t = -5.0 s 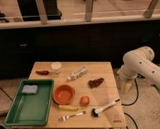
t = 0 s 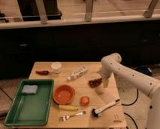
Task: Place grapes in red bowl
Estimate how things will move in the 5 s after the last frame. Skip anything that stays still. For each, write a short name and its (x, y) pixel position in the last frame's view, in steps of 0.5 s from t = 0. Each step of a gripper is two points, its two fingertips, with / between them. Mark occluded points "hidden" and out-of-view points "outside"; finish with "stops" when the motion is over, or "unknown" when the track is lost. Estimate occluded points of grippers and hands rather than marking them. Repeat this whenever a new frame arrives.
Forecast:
robot's right gripper: (104, 88)/(97, 75) (104, 87)/(98, 76) (103, 88)/(98, 78) (102, 85)/(99, 80) (101, 82)/(100, 80) (101, 79)/(100, 78) (102, 83)/(98, 76) (104, 84)/(97, 74) (104, 84)/(97, 74) (103, 86)/(96, 77) (101, 84)/(98, 78)

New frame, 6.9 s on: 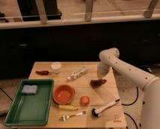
robot's right gripper: (103, 83)/(95, 73) (102, 84)/(95, 75) (101, 84)/(95, 76) (100, 84)/(95, 78) (98, 78)/(97, 76) (100, 81)/(96, 76) (103, 84)/(94, 73) (103, 86)/(94, 75) (103, 88)/(94, 78) (100, 86)/(97, 82) (98, 84)/(98, 83)

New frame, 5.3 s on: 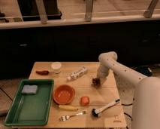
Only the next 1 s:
bunch of dark red grapes: (98, 81) (97, 78) (96, 76)
robot's right gripper: (99, 82)/(99, 82) (99, 79)/(99, 78) (97, 77)/(97, 76)

